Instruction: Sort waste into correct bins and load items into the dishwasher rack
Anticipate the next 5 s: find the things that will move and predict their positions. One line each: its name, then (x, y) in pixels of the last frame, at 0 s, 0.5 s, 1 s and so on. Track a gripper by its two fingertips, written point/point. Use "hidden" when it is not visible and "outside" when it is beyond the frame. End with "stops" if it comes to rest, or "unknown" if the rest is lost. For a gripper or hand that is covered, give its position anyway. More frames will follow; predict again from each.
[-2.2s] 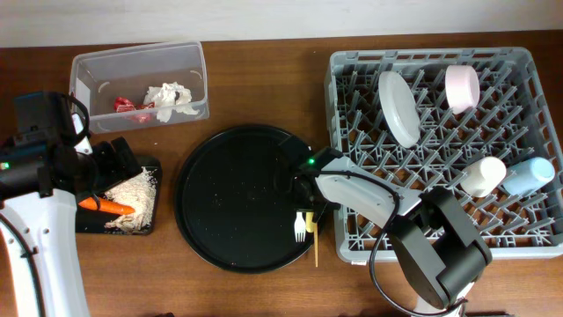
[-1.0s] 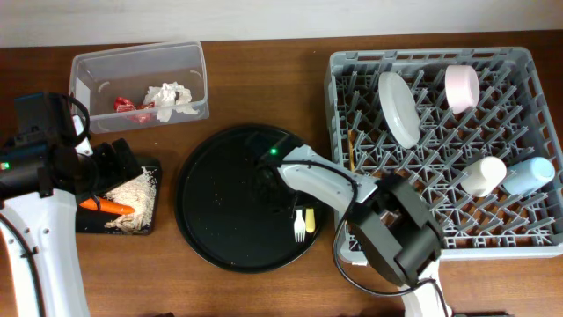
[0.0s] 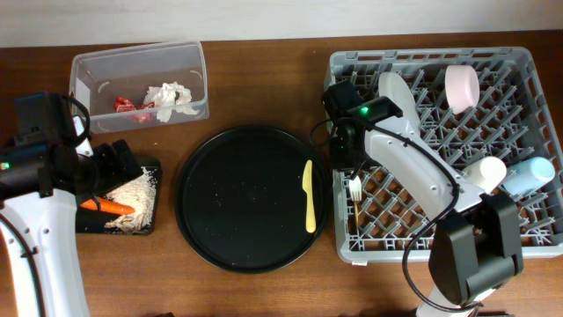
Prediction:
robot's right gripper: (351, 164)/(357, 163) (304, 198)/(323, 196) (306, 220)/(316, 220) (308, 195)/(314, 195) (309, 213)/(311, 213) (301, 208)/(320, 208) (301, 221)/(309, 222) (311, 217)/(317, 218) (303, 225)/(316, 226) (302, 229)/(309, 230) (306, 218)/(313, 218)

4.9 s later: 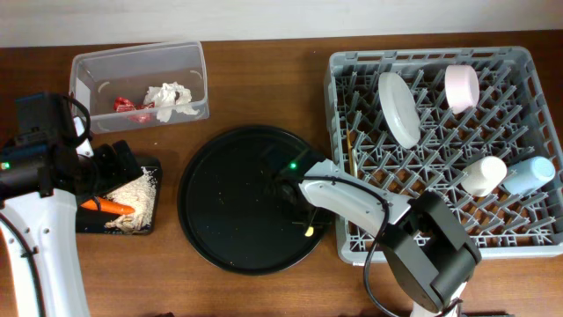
yellow plastic knife: (311, 200) (258, 185) (238, 179) (238, 180) (238, 181) (301, 199) (296, 198) stops
robot's right gripper: (307, 225)/(314, 225) (276, 184)/(297, 168) (251, 157)/(278, 148) (252, 162)/(259, 161) (210, 190)/(225, 184) (305, 191)/(319, 188) (297, 199)/(300, 199) (296, 219)/(318, 219) (289, 231)/(300, 230) (290, 231)/(297, 230) (288, 220)/(305, 218)

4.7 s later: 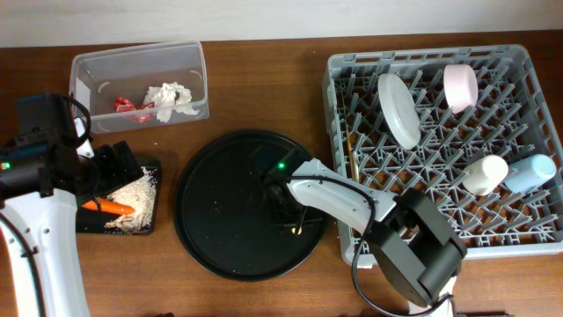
yellow plastic knife: (295, 198) (292, 199) (263, 204) (261, 205) (255, 208) (249, 211) (260, 206) (322, 176) (353, 162) (348, 166) (344, 169)
robot's left gripper: (86, 196)/(135, 170) (86, 197)/(135, 170) (86, 197)/(135, 170) (86, 197)/(135, 170) (86, 197)/(135, 170) (86, 197)/(135, 170) (86, 197)/(135, 170) (86, 197)/(135, 170) (108, 168)/(157, 151) (132, 230)/(185, 227) (136, 237)/(188, 232)
robot's right gripper: (294, 227)/(301, 226) (287, 225)/(302, 223) (278, 221)/(299, 217) (259, 231)/(268, 228) (257, 232)/(261, 231) (247, 237)/(249, 236) (258, 236)/(259, 235) (362, 158)/(362, 158) (342, 153)/(384, 152) (402, 181)/(453, 184) (416, 197)/(469, 198)

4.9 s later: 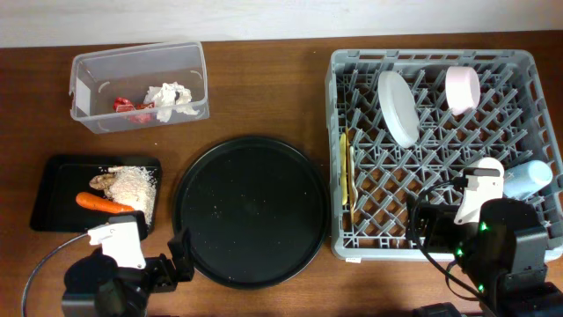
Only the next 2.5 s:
robot's left gripper: (136, 235)/(187, 229) (136, 238)/(188, 232) (136, 239)/(187, 233) (149, 202)/(197, 204) stops
robot's right gripper: (409, 198)/(460, 200) (401, 192)/(447, 192) stops

